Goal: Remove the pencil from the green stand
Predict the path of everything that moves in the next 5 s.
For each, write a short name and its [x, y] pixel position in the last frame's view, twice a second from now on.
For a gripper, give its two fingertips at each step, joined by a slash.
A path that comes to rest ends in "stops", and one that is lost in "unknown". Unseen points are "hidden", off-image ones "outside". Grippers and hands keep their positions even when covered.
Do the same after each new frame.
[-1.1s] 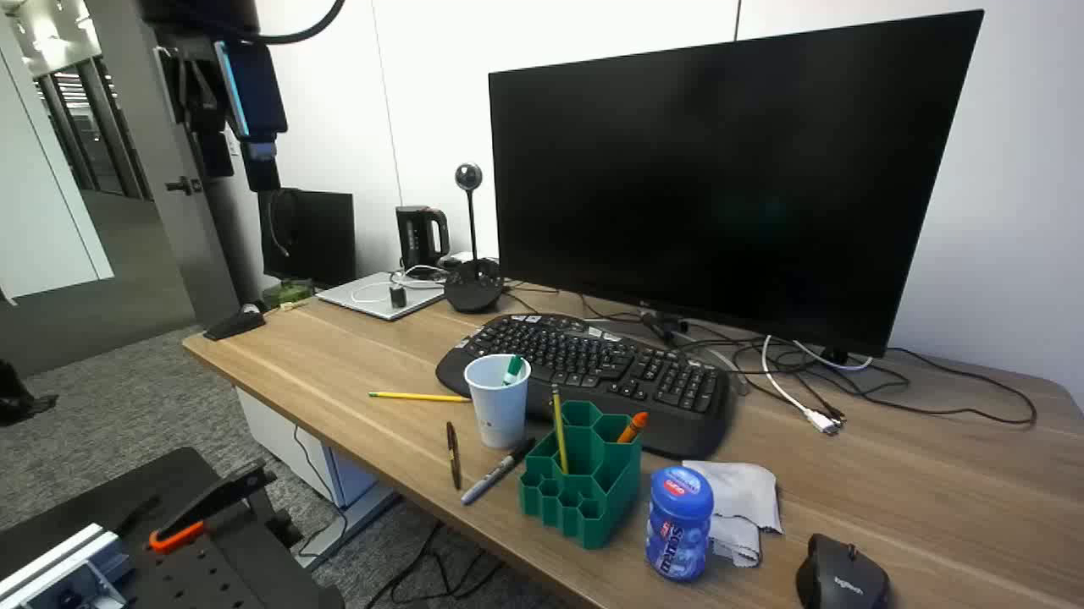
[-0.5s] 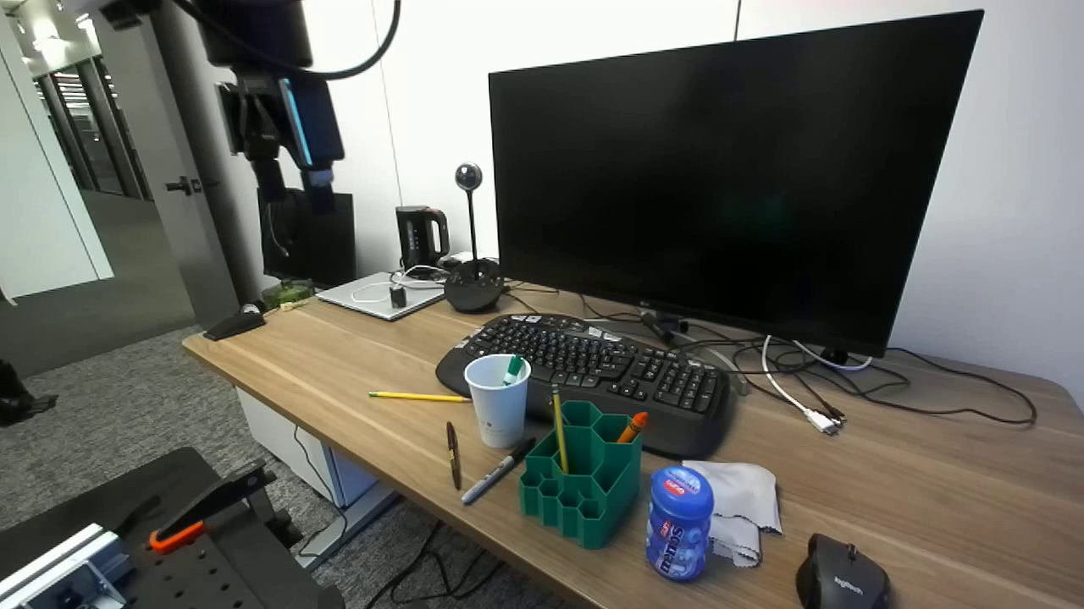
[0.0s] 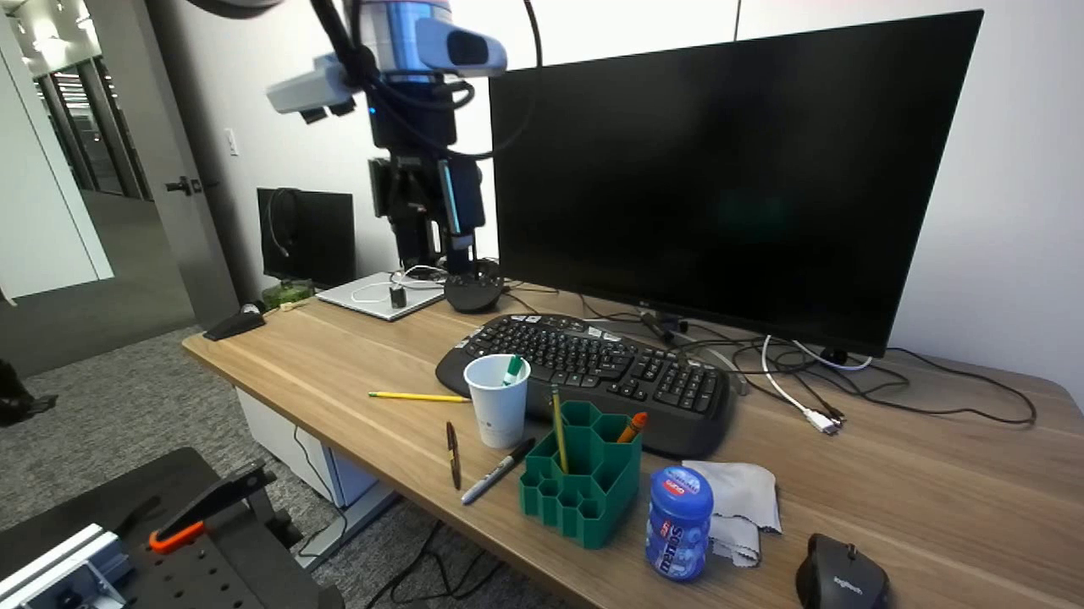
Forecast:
yellow pencil: [561, 440] [561, 440] [561, 440] [561, 440] [561, 440] [561, 439] [553, 436] [544, 428] [544, 415] [569, 365] [643, 352]
green honeycomb pen stand: [581, 474] [581, 474] [581, 474] [581, 474] [581, 474] [581, 473] [566, 476] [546, 482] [544, 484] stops
orange marker: [622, 442] [622, 442] [622, 442] [622, 442] [622, 442] [622, 441] [591, 459] [554, 482] [561, 484] [577, 476] [581, 474]
gripper: [459, 272]/[412, 259] [532, 331]/[490, 311] [556, 377]/[518, 352] [561, 398]/[526, 373] [569, 404]/[536, 381] [557, 404]/[544, 395] [565, 394]/[561, 391] [557, 392]/[554, 389] [557, 367]/[553, 365] [573, 317]/[568, 316] [657, 284]/[651, 282]

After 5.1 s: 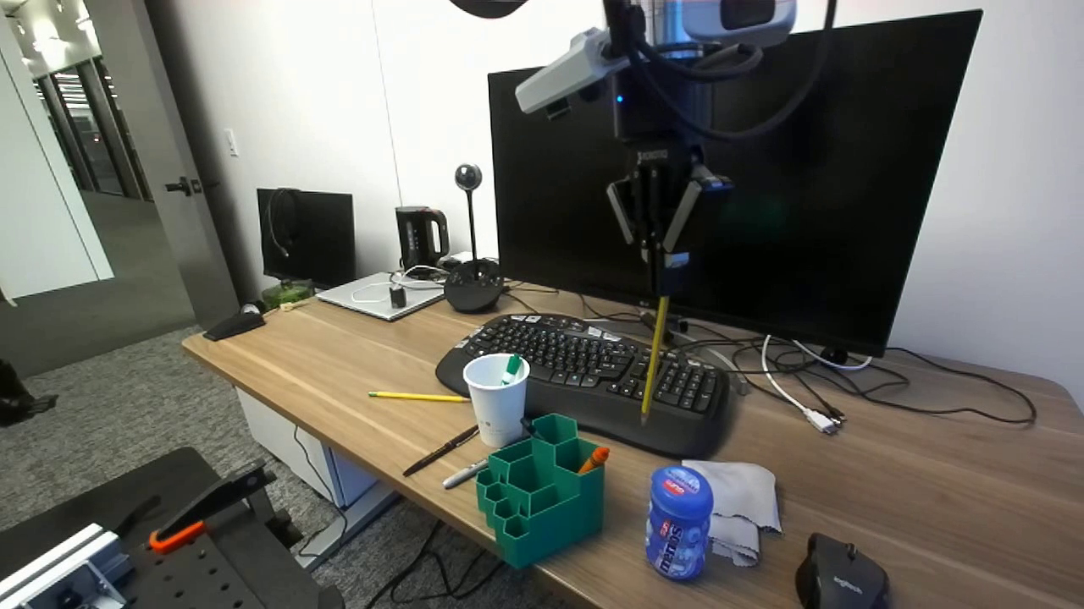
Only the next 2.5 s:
yellow pencil: [654, 352] [756, 441] [761, 517] [755, 524] [761, 539] [772, 580]
gripper: [668, 292]/[662, 290] [783, 374]/[777, 371] [775, 440]/[770, 439] [765, 458]/[761, 457] [772, 474]/[768, 473] [776, 465]/[753, 459]

